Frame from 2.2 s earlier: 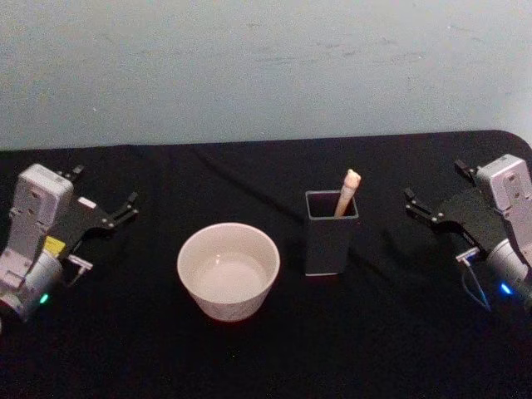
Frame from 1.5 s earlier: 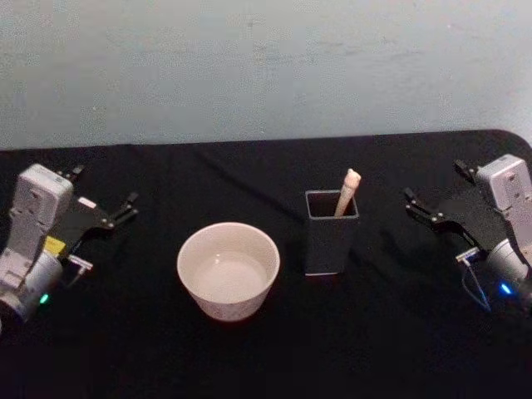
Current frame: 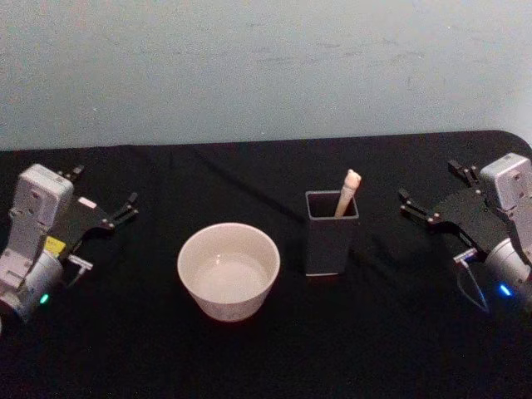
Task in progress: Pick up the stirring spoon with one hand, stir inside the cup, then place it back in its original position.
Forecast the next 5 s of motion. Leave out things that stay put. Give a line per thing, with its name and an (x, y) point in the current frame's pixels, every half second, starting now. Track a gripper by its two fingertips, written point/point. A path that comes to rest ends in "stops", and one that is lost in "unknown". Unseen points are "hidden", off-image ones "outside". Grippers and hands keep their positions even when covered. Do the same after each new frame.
metal spoon with cream handle: (338, 215) (338, 215) (338, 215) (338, 215) (338, 215) (338, 215) (338, 215) (336, 201) (335, 180) (331, 143) (290, 163)
robot's right gripper: (405, 193)/(452, 166) (376, 205)/(419, 177) (346, 200)/(387, 175) (326, 191)/(365, 168) (322, 191)/(361, 168) (327, 187)/(355, 171) (339, 182)/(348, 177) (333, 180)/(342, 174) (335, 142)/(345, 136) (341, 96)/(351, 89) (287, 117)/(295, 108)

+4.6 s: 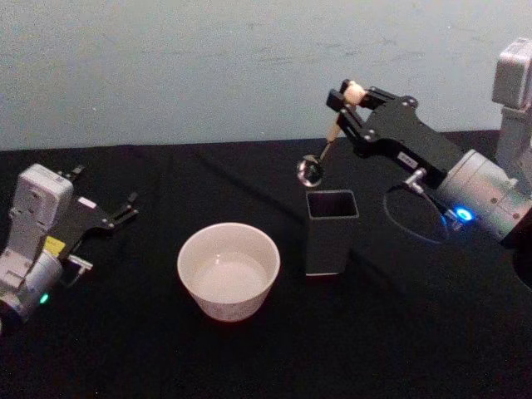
metal spoon with cream handle: (329, 136) (281, 170) (241, 200) (236, 215) (231, 230) (236, 238) (249, 252) (232, 261) (234, 249) (240, 236) (232, 239)
robot's right gripper: (336, 96)/(345, 89) (272, 126)/(281, 116) (230, 174)/(236, 163) (219, 201)/(226, 190) (213, 214)/(219, 203) (221, 214)/(227, 203) (238, 224)/(243, 213) (216, 242)/(222, 230) (212, 213)/(219, 202) (226, 207)/(233, 197) (235, 219)/(241, 208)

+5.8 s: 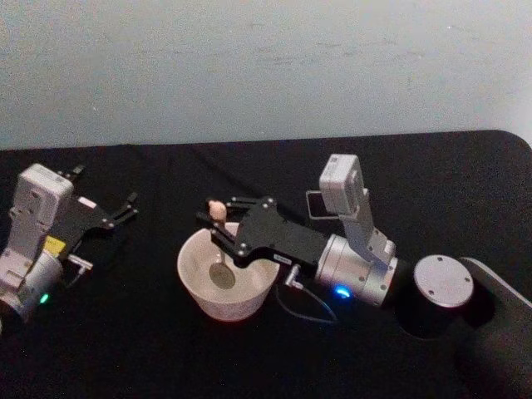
metal spoon with cream handle: (219, 244) (233, 242) (246, 239) (246, 246) (228, 260) (222, 238) (231, 233) (247, 235) (243, 256) (223, 249) (234, 234)
robot's right gripper: (202, 216)/(209, 205) (217, 201)/(224, 191) (225, 200)/(233, 191) (236, 220)/(243, 210) (208, 236)/(215, 226) (207, 209)/(214, 199) (216, 202)/(223, 194) (232, 206)/(239, 197) (229, 227)/(236, 217) (209, 217)/(216, 208) (221, 202)/(228, 194)

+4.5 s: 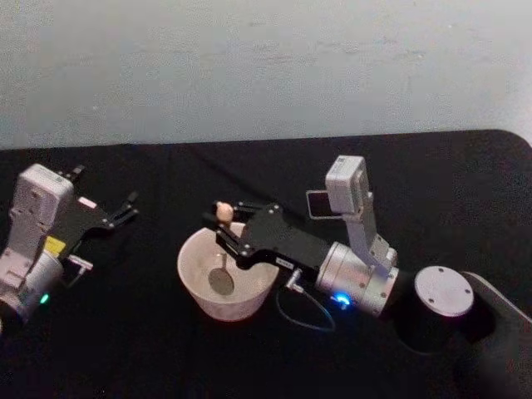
metal spoon with cream handle: (223, 249) (234, 234) (234, 234) (243, 200) (280, 159) (327, 142) (338, 165) (329, 195) (331, 207) (333, 214) (333, 216)
robot's right gripper: (209, 217)/(216, 208) (221, 202)/(228, 194) (221, 202)/(229, 193) (230, 170)/(238, 161) (270, 119)/(280, 111) (332, 94)/(343, 87) (336, 125)/(347, 119) (321, 157)/(331, 152) (328, 170)/(338, 166) (329, 180)/(339, 177) (329, 182)/(338, 178)

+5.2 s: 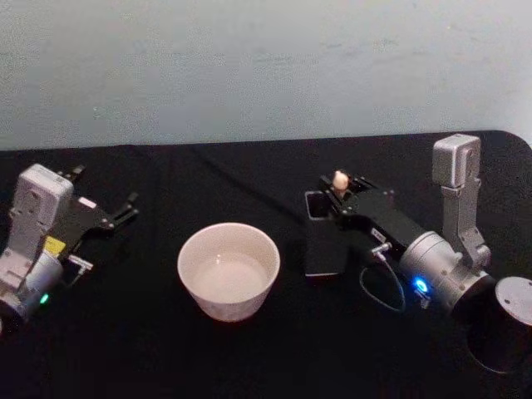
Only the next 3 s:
robot's right gripper: (326, 182)/(340, 176) (315, 185)/(349, 172) (315, 172)/(359, 155) (385, 126)/(435, 109) (381, 196)/(427, 179) (370, 219)/(414, 201) (371, 218)/(414, 200)

